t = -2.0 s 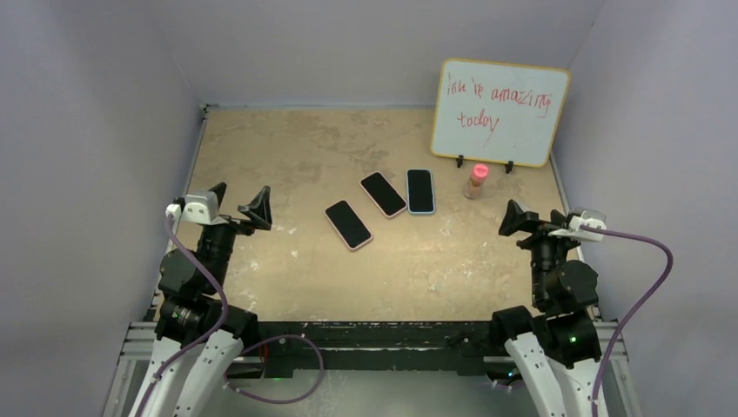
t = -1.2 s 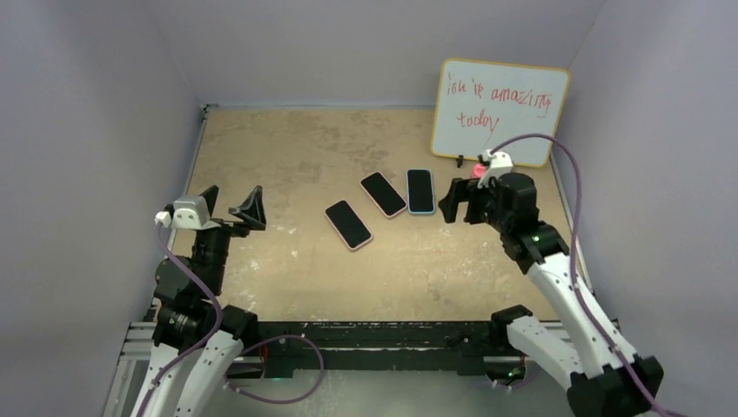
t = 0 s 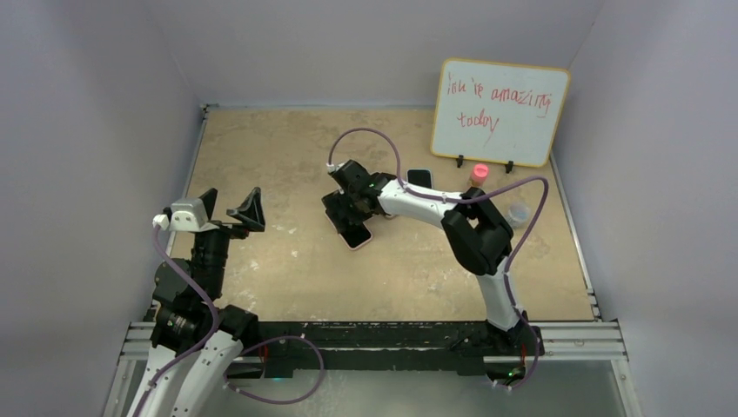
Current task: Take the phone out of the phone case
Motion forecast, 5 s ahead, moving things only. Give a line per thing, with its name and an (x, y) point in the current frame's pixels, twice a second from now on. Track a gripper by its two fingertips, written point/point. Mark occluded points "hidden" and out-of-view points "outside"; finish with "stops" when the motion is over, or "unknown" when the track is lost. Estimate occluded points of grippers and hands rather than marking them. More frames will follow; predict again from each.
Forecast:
black smartphone: (348, 225) (348, 225) (347, 226) (359, 236) (362, 243) (354, 243) (352, 241) (354, 236) (357, 231) (364, 228) (365, 232)
pink phone case: (348, 225) (348, 225) (347, 226) (359, 236) (362, 243) (354, 243) (352, 241) (354, 236) (357, 231) (364, 228) (365, 232)
robot's left gripper: (216, 186)/(257, 186) (217, 186)/(258, 186) (231, 187)/(269, 186) (276, 209)/(306, 205) (312, 239)/(332, 231) (333, 244)/(348, 236) (346, 237)/(347, 236) (346, 228)/(348, 228) (354, 227)/(355, 228) (359, 222)/(360, 224) (360, 227)/(361, 229)
robot's right gripper: (340, 228)/(367, 214) (338, 236)/(364, 219) (341, 237)/(365, 221) (356, 246)/(374, 235) (356, 256)/(376, 248) (347, 255)/(366, 249) (346, 253)/(364, 247) (349, 252)/(371, 241) (377, 266)/(395, 242) (377, 278)/(390, 247) (371, 277)/(378, 250)

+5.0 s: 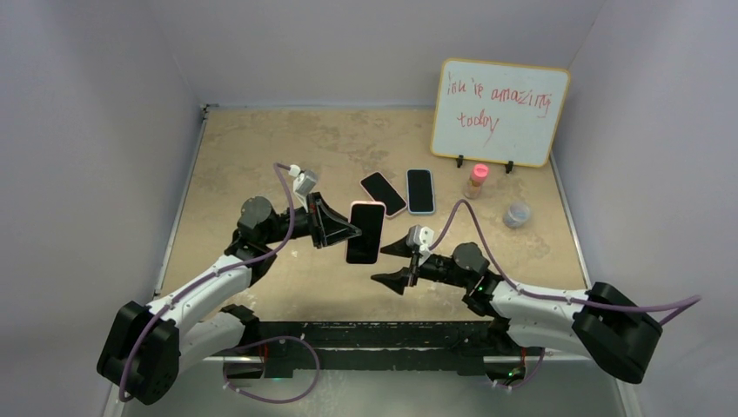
robot's right gripper: (371, 275)/(377, 251) (366, 268)/(367, 257) (364, 275)/(364, 268) (362, 276)/(362, 270) (360, 275)/(360, 262) (359, 270)/(359, 267) (362, 270)/(362, 268) (359, 263)/(359, 263) (361, 268)/(361, 254) (361, 272)/(360, 255) (360, 275)/(359, 259)

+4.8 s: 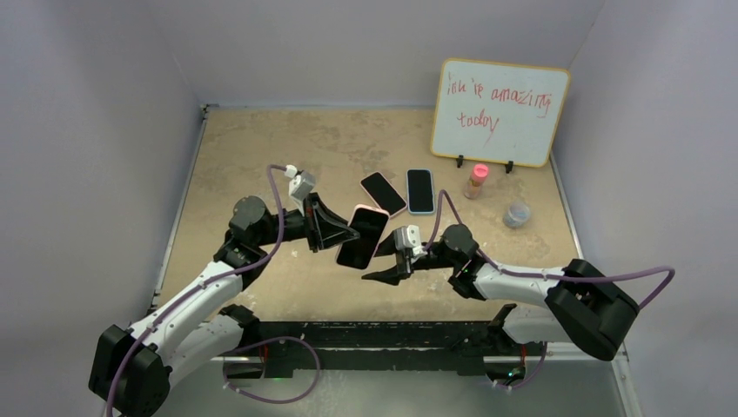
black smartphone: (362, 236) (362, 235) (361, 234) (360, 230) (352, 223) (337, 206) (333, 197) (336, 196) (340, 200) (345, 206) (346, 212)
pink phone case: (362, 236) (362, 235) (361, 234) (360, 230) (352, 223) (337, 206) (333, 197) (336, 196) (340, 200) (345, 206) (346, 212)
robot's left gripper: (358, 228)/(359, 230) (359, 229)/(360, 231) (358, 226)/(359, 228) (358, 222)/(359, 223) (348, 213)/(349, 214) (324, 203)/(325, 202) (324, 191)/(324, 191) (327, 191)/(328, 191) (330, 192)/(330, 191) (338, 202)/(338, 200) (342, 207)/(343, 206)
robot's right gripper: (361, 277)/(359, 258) (358, 271)/(357, 261) (355, 265)/(354, 255) (356, 250)/(356, 250) (357, 243)/(363, 225) (362, 235)/(374, 221) (340, 240)/(351, 230) (332, 229)/(340, 221) (335, 229)/(337, 226) (343, 237)/(343, 237) (353, 253)/(362, 238)

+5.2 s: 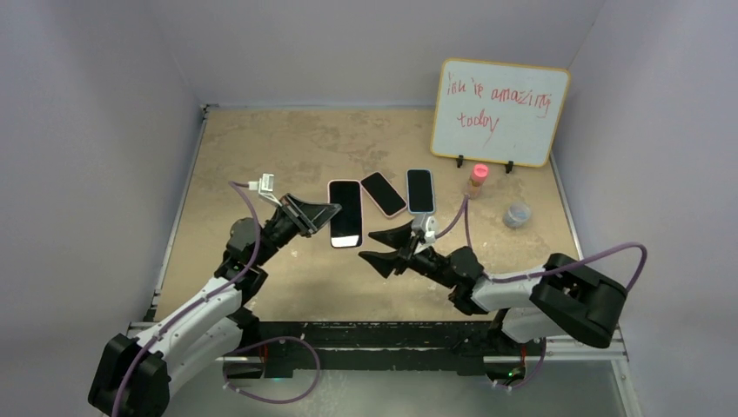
robot's right gripper: (359, 252)/(367, 234) (359, 257)/(363, 239) (356, 263)/(356, 245) (355, 261)/(354, 252) (349, 257)/(349, 250) (349, 261)/(350, 244) (348, 257)/(348, 246) (344, 254)/(344, 250) (345, 254)/(346, 250) (345, 256)/(345, 252) (343, 247)/(343, 243)

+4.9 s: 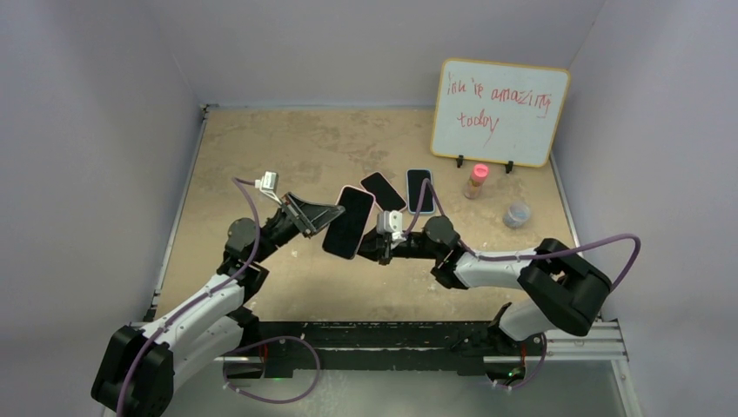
robot's left gripper: (343, 209)/(344, 208) (343, 208)/(343, 208) (342, 207)/(342, 207) (340, 212)/(341, 212) (340, 212)/(340, 211) (339, 210)/(339, 209) (337, 207)/(337, 207) (338, 211)/(338, 211) (343, 213)/(344, 213) (348, 216)/(348, 215) (350, 233)/(358, 232)
robot's right gripper: (343, 247)/(343, 245) (351, 259)/(354, 243) (349, 265)/(350, 250) (348, 265)/(350, 252) (349, 261)/(350, 250) (349, 257)/(350, 251) (349, 251)/(349, 247) (351, 251)/(351, 247) (356, 235)/(357, 234) (358, 240)/(358, 239) (365, 230)/(365, 230)

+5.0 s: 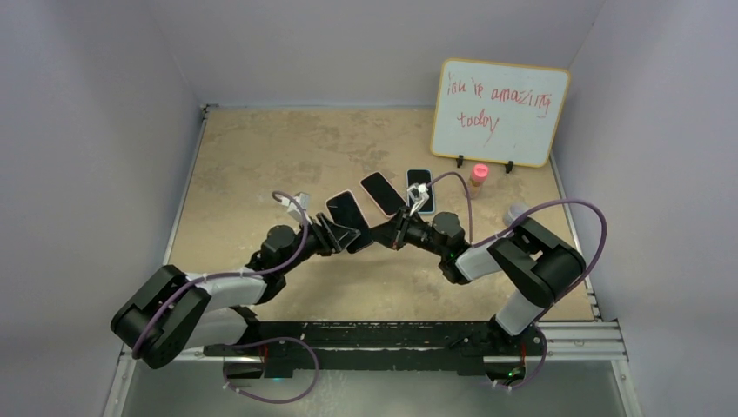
black smartphone: (349, 221) (357, 229) (364, 234) (366, 235) (366, 232) (367, 230) (365, 229) (361, 237) (348, 212) (322, 184) (311, 178)
pink phone case: (349, 221) (357, 229) (364, 234) (366, 235) (367, 232) (369, 230) (371, 229) (365, 231) stops
robot's left gripper: (350, 233)/(359, 232) (332, 235)/(355, 238) (356, 238)/(383, 250) (358, 239)/(377, 251) (356, 232)/(373, 243) (360, 231)/(374, 240) (365, 233)/(371, 237) (353, 232)/(355, 233) (351, 213)/(353, 214) (316, 177)/(317, 178) (310, 172)/(314, 176)
robot's right gripper: (365, 230)/(366, 229) (370, 235)/(371, 235) (375, 238)/(377, 238) stops

